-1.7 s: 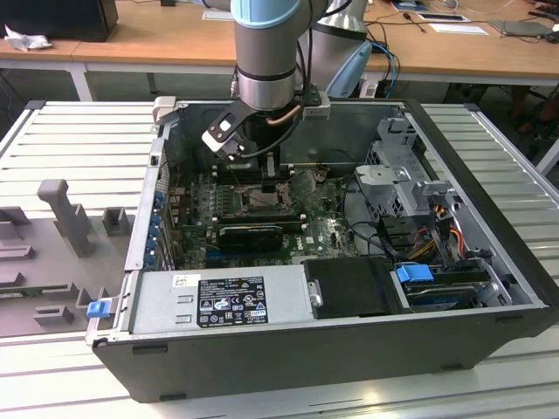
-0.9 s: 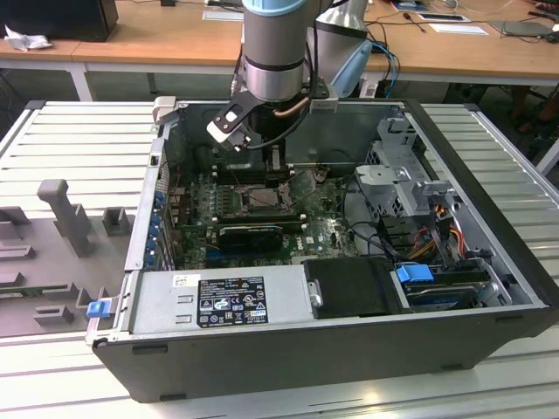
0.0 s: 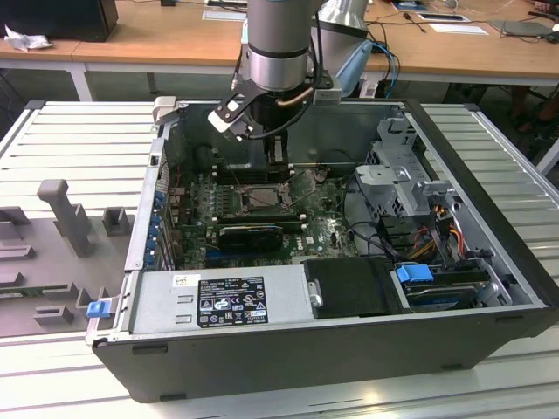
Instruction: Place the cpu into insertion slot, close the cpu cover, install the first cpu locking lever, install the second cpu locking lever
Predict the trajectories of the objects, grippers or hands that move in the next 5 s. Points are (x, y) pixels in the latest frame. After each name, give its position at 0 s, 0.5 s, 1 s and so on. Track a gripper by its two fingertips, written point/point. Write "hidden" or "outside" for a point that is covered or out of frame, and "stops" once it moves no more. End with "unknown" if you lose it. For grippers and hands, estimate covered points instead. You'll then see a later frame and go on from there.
gripper: (274, 178)/(274, 178) (280, 174)/(280, 174) (288, 174)/(288, 173) (292, 174)/(292, 173) (299, 173)/(299, 173) (308, 173)/(308, 173) (322, 173)/(321, 173) (329, 173)/(329, 173) (333, 174)/(333, 174) (335, 175)/(335, 175) (335, 178)/(335, 178)

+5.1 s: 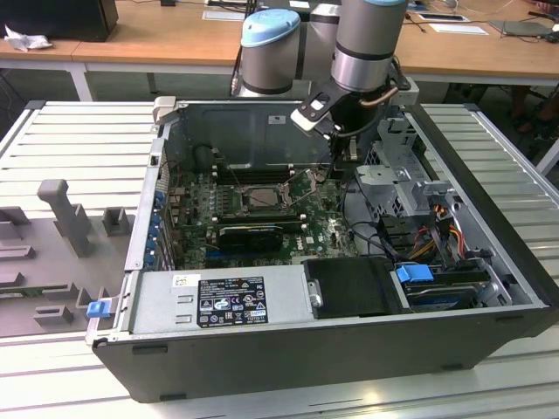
metal CPU socket cover: (300, 186) (300, 186) (300, 186) (300, 186) (289, 189) (279, 191) (269, 194) (263, 196) stops
gripper: (335, 179)/(335, 179) (332, 180)/(332, 180) (327, 181)/(327, 181) (323, 181)/(323, 181) (319, 179)/(319, 179) (313, 179)/(313, 179) (297, 180)/(297, 180) (284, 181)/(284, 181) (279, 186)/(279, 186) (273, 189)/(273, 189) (264, 189)/(264, 189)

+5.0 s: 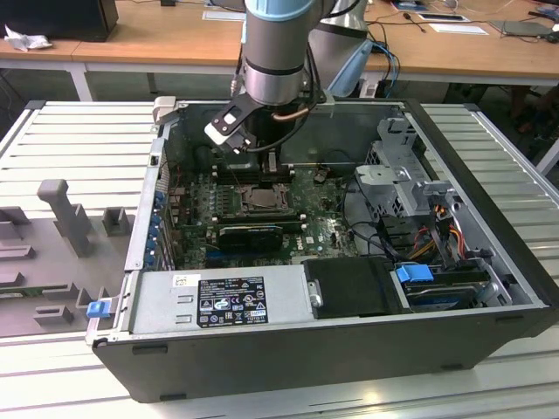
gripper: (264, 189)/(264, 189) (260, 189)/(260, 189) (259, 187)/(259, 187) (260, 183)/(260, 183) (260, 176)/(260, 176) (260, 172)/(260, 172) (260, 169)/(260, 169) stops

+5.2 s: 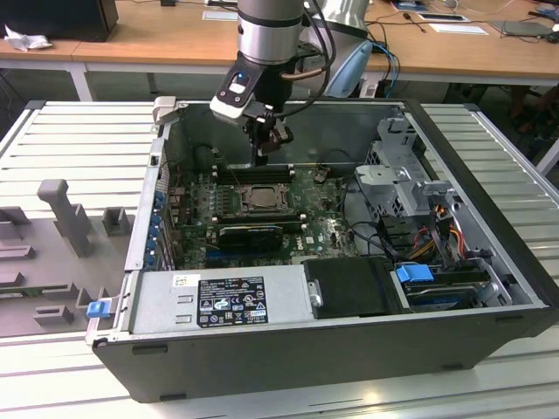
gripper: (259, 166)/(259, 166) (260, 166)/(259, 166) (259, 166)/(259, 166) (259, 166)/(259, 166) (259, 167)/(259, 167) (261, 167)/(260, 167) (262, 167)/(262, 167) (263, 168)/(262, 168) (260, 170)/(260, 170) (245, 171)/(244, 171) (242, 172)/(242, 172)

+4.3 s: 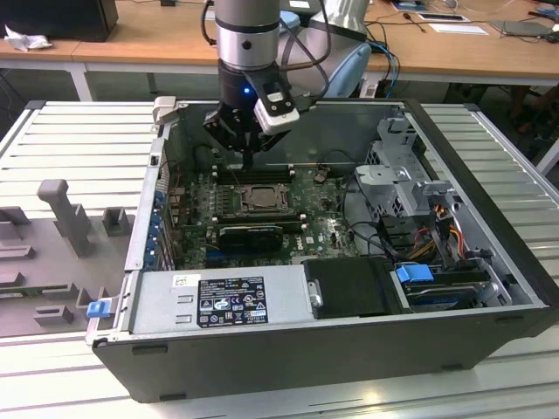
thin metal locking lever: (231, 172) (231, 172) (231, 172) (231, 172) (231, 172) (236, 173) (243, 174) (249, 176) (255, 177) stops
gripper: (248, 171)/(247, 171) (244, 171)/(244, 171) (235, 172)/(234, 172) (220, 171)/(220, 171) (217, 170)/(217, 170) (217, 169)/(217, 169) (218, 167)/(218, 167) (229, 166)/(229, 166) (245, 166)/(244, 166) (252, 162)/(252, 162) (253, 168)/(253, 168)

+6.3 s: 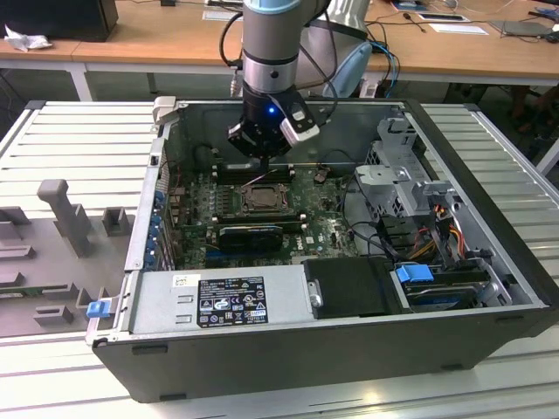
gripper: (263, 173)/(263, 173) (265, 173)/(265, 173) (268, 175)/(267, 175) (269, 177)/(269, 177) (270, 179)/(269, 179) stops

